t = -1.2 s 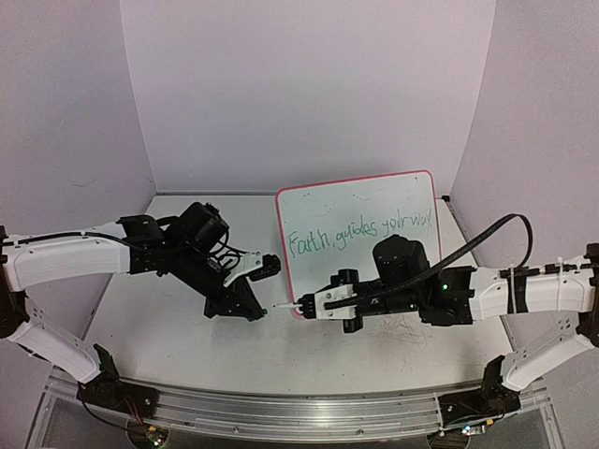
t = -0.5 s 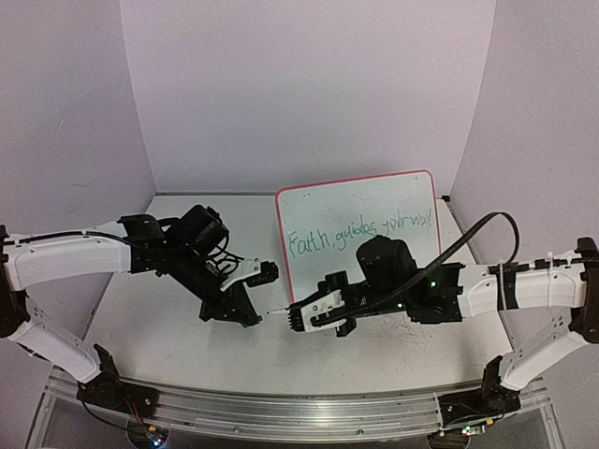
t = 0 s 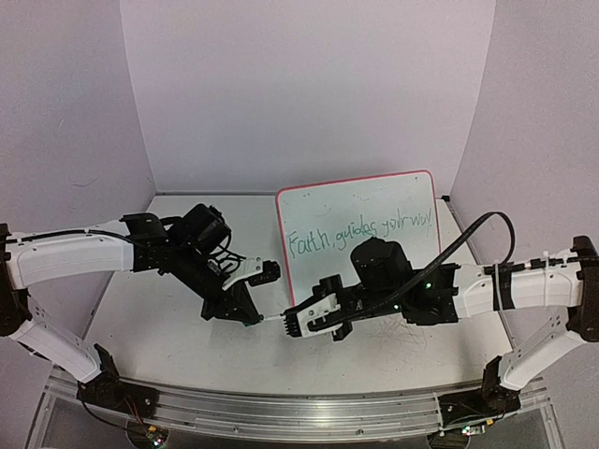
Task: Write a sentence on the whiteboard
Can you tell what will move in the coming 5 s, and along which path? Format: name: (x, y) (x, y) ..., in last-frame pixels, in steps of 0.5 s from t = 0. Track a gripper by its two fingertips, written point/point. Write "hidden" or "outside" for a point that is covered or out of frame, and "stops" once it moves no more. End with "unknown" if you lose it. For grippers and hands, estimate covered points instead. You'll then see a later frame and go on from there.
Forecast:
white whiteboard marker: (287, 315) (286, 315) (289, 312) (289, 311) (286, 312) (277, 316) (269, 318) (267, 319) (267, 320) (266, 322) (276, 327)
green marker cap: (254, 321) (254, 320) (254, 320) (254, 320) (252, 320) (248, 322) (241, 324) (239, 324) (239, 323) (238, 324) (248, 329)
left gripper: (256, 323)/(258, 317) (257, 322)/(259, 316) (257, 322)/(259, 316) (257, 322)/(259, 316) (255, 322)/(257, 317) (252, 324)/(254, 318) (246, 326)/(248, 320) (244, 327)/(246, 320) (244, 327)/(246, 320) (242, 327)/(244, 321) (253, 326)/(257, 320)
right gripper: (283, 320)/(280, 313) (281, 320)/(278, 313) (283, 317)/(280, 309) (284, 316)/(281, 309) (281, 317)/(278, 310) (272, 320)/(269, 314) (264, 324)/(261, 317) (262, 325)/(259, 316) (262, 325)/(259, 315) (257, 326)/(256, 318) (266, 332)/(266, 324)

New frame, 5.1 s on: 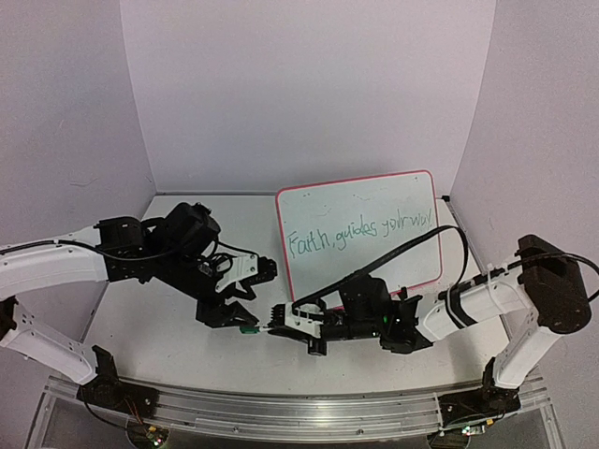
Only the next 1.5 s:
white whiteboard marker: (278, 328) (278, 334) (260, 331) (260, 331)
green marker cap: (249, 329) (252, 332) (237, 325) (237, 325)
left gripper: (255, 326)/(258, 320) (228, 258)/(231, 251) (207, 169)/(205, 160) (194, 129)/(190, 118)
right gripper: (268, 333)/(268, 325) (276, 336)/(268, 323) (282, 331)/(252, 306) (373, 170)/(361, 156)

